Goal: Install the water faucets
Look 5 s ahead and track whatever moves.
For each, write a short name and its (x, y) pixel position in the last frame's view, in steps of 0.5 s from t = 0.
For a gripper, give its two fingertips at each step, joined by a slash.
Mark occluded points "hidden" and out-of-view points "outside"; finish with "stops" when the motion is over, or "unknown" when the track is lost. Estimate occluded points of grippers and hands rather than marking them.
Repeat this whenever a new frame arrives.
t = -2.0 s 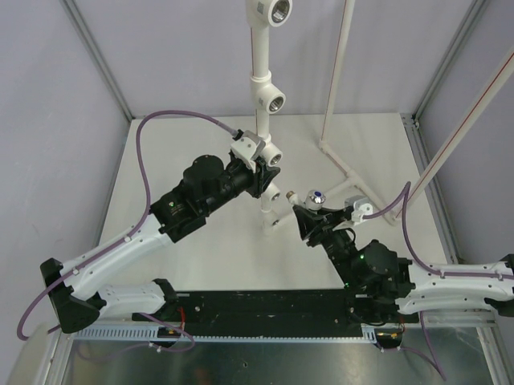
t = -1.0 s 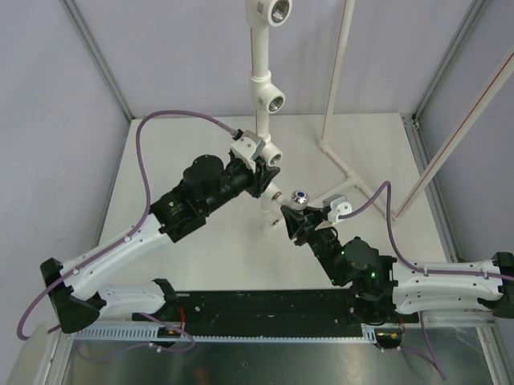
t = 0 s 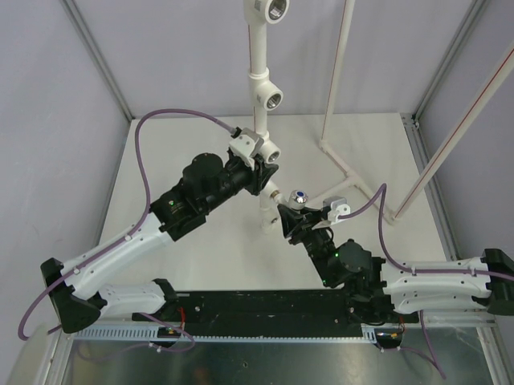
white faucet with chrome knob: (291, 206) (283, 209) (279, 209) (278, 206) (276, 204) (273, 204) (270, 204) (269, 203) (269, 201) (269, 196) (270, 192)
robot's left gripper: (272, 161)/(278, 167) (269, 158)/(275, 163) (269, 158)/(275, 163) (271, 159)/(278, 164) (269, 157)/(276, 162) (268, 156)/(275, 160) (266, 154)/(273, 159) (264, 154)/(271, 158) (263, 153)/(270, 157) stops
robot's right gripper: (281, 204)/(288, 202) (273, 206)/(281, 204) (272, 207)/(280, 204) (279, 202)/(286, 197) (275, 201)/(281, 195) (276, 200)/(278, 194) (275, 197)/(274, 193) (274, 195)/(273, 191) (273, 195)/(273, 190) (272, 195)/(274, 189) (269, 192)/(274, 185)

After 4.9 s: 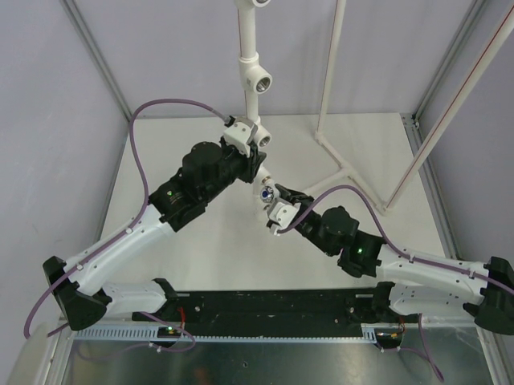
white faucet with chrome knob: (270, 192) (271, 189) (273, 185) (287, 190) (302, 195) (318, 208) (325, 220) (314, 226) (312, 228) (309, 229) (305, 229)
white pipe frame with threaded sockets: (321, 114) (321, 113) (320, 112) (324, 114) (327, 117) (336, 122) (342, 126) (340, 127) (339, 125) (337, 125) (332, 127)
robot's left gripper: (261, 152)/(268, 156) (256, 149)/(264, 153) (255, 149)/(262, 153) (258, 151)/(265, 155) (269, 160)/(276, 165) (291, 184)/(297, 191) (294, 191)/(300, 200) (292, 191)/(299, 201) (292, 190)/(300, 200) (289, 190)/(297, 199) (283, 191)/(291, 201)
robot's right gripper: (269, 192)/(274, 185) (265, 188)/(271, 181) (265, 184)/(272, 180) (271, 182)/(276, 182) (286, 188)/(289, 190) (312, 209)/(314, 211) (311, 219)/(317, 215) (308, 222)/(314, 216) (308, 219)/(312, 214) (307, 218)/(308, 213) (299, 221)/(302, 215)

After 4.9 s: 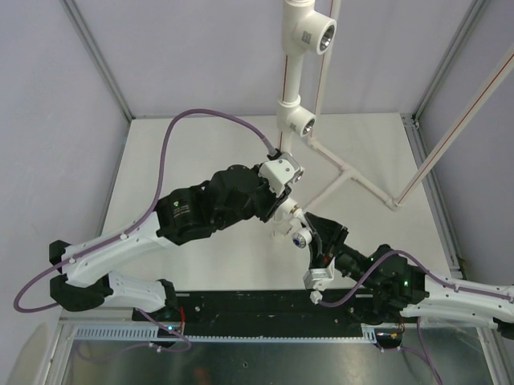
white faucet with chrome knob: (305, 229) (302, 224) (312, 220) (321, 216) (322, 217) (323, 217) (324, 217) (325, 215) stops
white pipe frame with threaded sockets: (333, 127) (329, 126) (341, 126) (352, 127) (350, 126) (348, 125) (347, 123) stops
robot's left gripper: (284, 191)/(291, 201) (280, 191)/(288, 200) (282, 188)/(290, 197) (293, 182)/(302, 192) (293, 182)/(312, 204) (291, 185)/(313, 210) (289, 182)/(309, 210) (299, 172)/(314, 202) (312, 167)/(321, 191) (312, 167)/(319, 185) (313, 167)/(319, 181)
robot's right gripper: (300, 221)/(302, 215) (293, 221)/(299, 213) (294, 216)/(299, 212) (303, 211)/(304, 212) (305, 211)/(307, 212) (306, 214)/(308, 215) (307, 213)/(309, 214) (309, 210)/(311, 211) (309, 209)/(310, 212) (313, 207)/(310, 212) (316, 207)/(311, 213)

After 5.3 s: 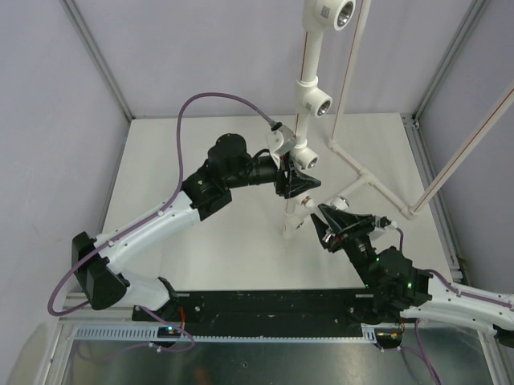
white faucet with chrome knob: (328, 213) (333, 213) (333, 213) (335, 212) (320, 211) (304, 209) (295, 210) (292, 211) stops
white pipe frame with threaded sockets: (349, 119) (352, 119) (352, 119) (355, 118) (346, 119) (338, 120) (333, 121) stops
robot's left gripper: (315, 166)/(321, 182) (318, 167)/(324, 185) (317, 165)/(325, 186) (320, 162)/(327, 176) (323, 163)/(326, 171) (291, 156)/(295, 163) (280, 157)/(284, 164) (277, 158)/(281, 165) stops
robot's right gripper: (319, 205)/(312, 214) (328, 204)/(318, 220) (329, 213)/(330, 220) (355, 216)/(364, 219) (386, 216)/(400, 215) (359, 213)/(388, 195) (331, 229)/(344, 202) (308, 231)/(309, 209) (297, 228)/(295, 207) (291, 223)/(285, 202) (282, 220)/(275, 203)

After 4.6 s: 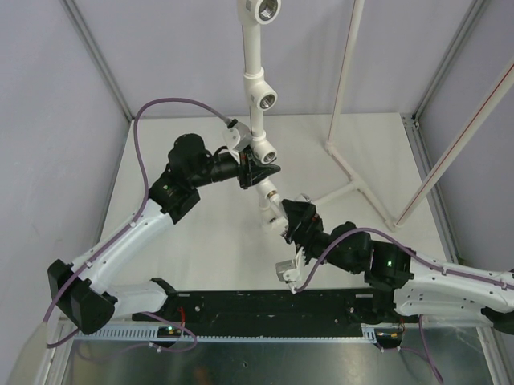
white faucet with chrome knob: (290, 212) (289, 212) (286, 212) (282, 212) (279, 212) (281, 211) (288, 206) stops
white pipe frame with threaded sockets: (329, 122) (329, 122) (330, 123) (330, 124) (331, 124) (331, 124) (324, 118) (321, 116) stops
robot's right gripper: (288, 222)/(282, 203) (280, 218)/(274, 204) (271, 207)/(269, 204) (267, 208)/(265, 203) (265, 208)/(265, 200) (262, 211)/(267, 197) (263, 204)/(278, 190) (288, 183)/(288, 183) (303, 194)/(320, 177) (315, 211)/(322, 193) (296, 217)/(295, 201)

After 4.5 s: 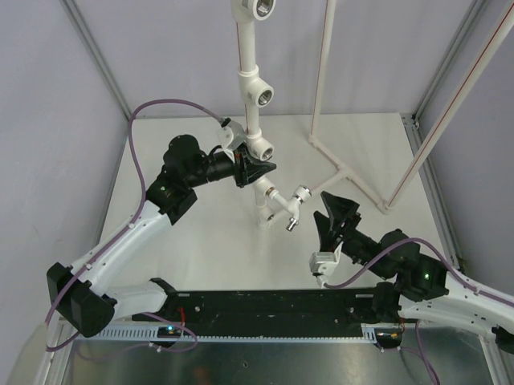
robot's right gripper: (314, 212)/(319, 194) (295, 218)/(294, 201) (285, 210)/(283, 197) (279, 199)/(278, 195) (275, 204)/(275, 194) (267, 207)/(277, 188) (276, 193)/(276, 193) (305, 199)/(321, 185) (303, 201)/(309, 207) (290, 196)/(292, 206) (283, 194)/(285, 198)

